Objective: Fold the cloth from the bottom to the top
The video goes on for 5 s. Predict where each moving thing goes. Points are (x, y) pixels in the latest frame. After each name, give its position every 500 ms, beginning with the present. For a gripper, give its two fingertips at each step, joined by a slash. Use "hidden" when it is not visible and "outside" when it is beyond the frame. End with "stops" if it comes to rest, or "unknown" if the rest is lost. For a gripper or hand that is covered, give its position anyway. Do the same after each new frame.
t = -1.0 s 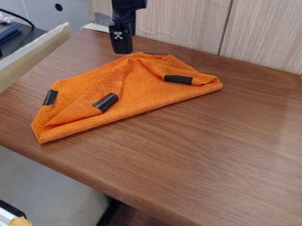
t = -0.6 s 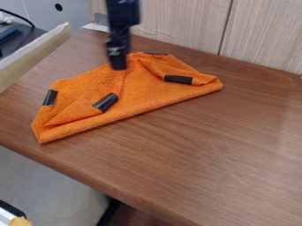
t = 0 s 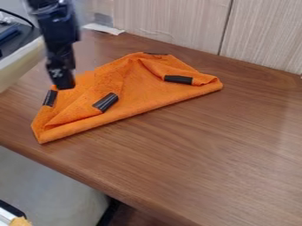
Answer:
orange cloth: (120, 92) (120, 92) (120, 92) (120, 92) (132, 87) (154, 79) (164, 75) (167, 76) stops
black robot gripper: (66, 88)/(69, 69) (54, 121)/(57, 100) (50, 131)/(53, 114) (48, 134)/(50, 126) (61, 117)/(63, 111) (91, 83)/(93, 79) (149, 61)/(150, 57) (169, 82)/(170, 77) (169, 83)/(171, 73) (161, 68)/(163, 53) (150, 43)/(152, 27)

